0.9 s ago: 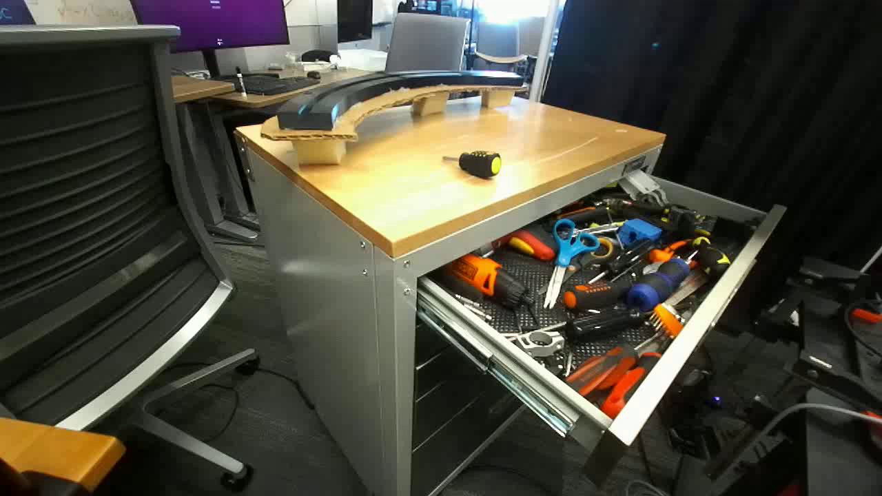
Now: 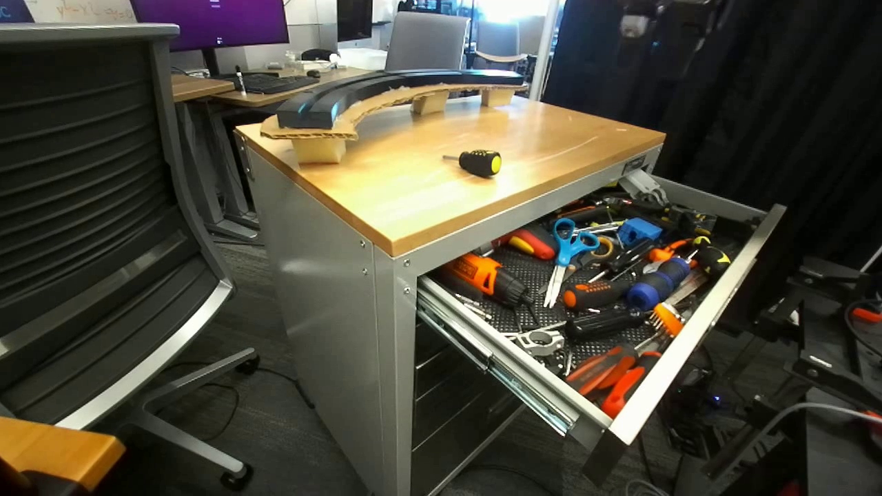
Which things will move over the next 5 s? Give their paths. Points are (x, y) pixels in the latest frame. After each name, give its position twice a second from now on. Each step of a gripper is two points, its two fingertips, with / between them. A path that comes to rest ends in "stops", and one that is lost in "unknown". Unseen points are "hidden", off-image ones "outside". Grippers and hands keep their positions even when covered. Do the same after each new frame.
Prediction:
stubby black and yellow screwdriver: (475, 163) (475, 163) (475, 163) (478, 164) (503, 189) (548, 209) (570, 230) (552, 269) (542, 292) (540, 291) (519, 280)
metal tool drawer with black front: (604, 295) (604, 295) (604, 295) (604, 295) (604, 295) (604, 295) (604, 295) (604, 295) (604, 295) (602, 294) (575, 284)
gripper: (670, 78)/(627, 72) (545, 133)/(503, 140) (513, 143)/(472, 157) (487, 160)/(463, 169) (495, 185)/(483, 192) (562, 227)/(562, 243) (568, 200)/(567, 224) (596, 210)/(593, 246) (714, 272)/(697, 316) (750, 340)/(720, 364) (682, 341)/(680, 342)

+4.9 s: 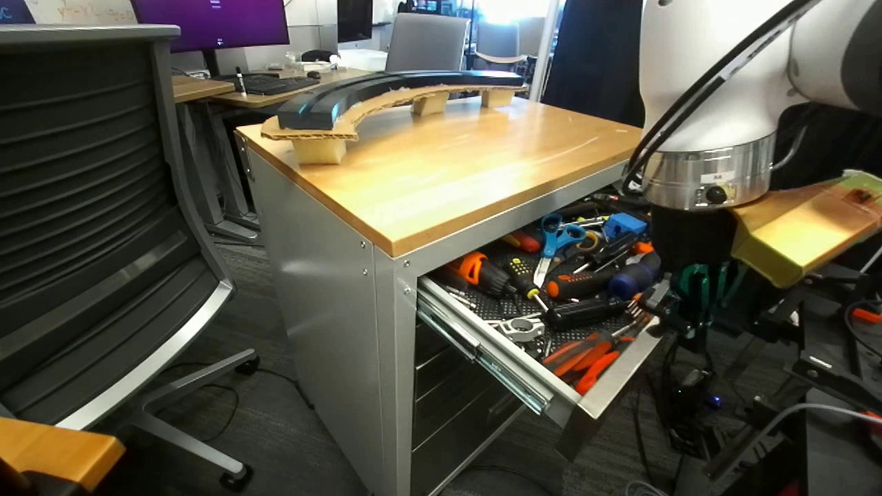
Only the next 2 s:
stubby black and yellow screwdriver: (525, 282) (480, 262) hidden hidden hidden
metal tool drawer with black front: (582, 287) (535, 270) (497, 253) (488, 248) (488, 248)
gripper: (693, 345)/(688, 348) (611, 298)/(607, 301) (535, 258)/(533, 262) (524, 228)/(514, 240) (592, 145)/(547, 174)

